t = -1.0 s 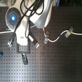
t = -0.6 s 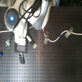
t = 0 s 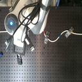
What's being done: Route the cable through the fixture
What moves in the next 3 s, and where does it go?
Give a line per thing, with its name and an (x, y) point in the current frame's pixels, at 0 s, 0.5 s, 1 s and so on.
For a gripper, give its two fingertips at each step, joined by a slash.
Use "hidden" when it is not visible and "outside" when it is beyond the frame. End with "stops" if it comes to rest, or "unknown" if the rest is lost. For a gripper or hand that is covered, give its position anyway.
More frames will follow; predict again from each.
white cable with colored bands: (43, 29) (42, 30) (42, 30) (42, 30) (42, 30) (42, 30) (42, 29)
robot gripper: (19, 31)/(19, 33) (16, 29)/(15, 31) (15, 30)/(14, 32) (16, 30)/(16, 32) (16, 29)/(15, 30) (16, 28)/(15, 30) (17, 28)/(16, 29)

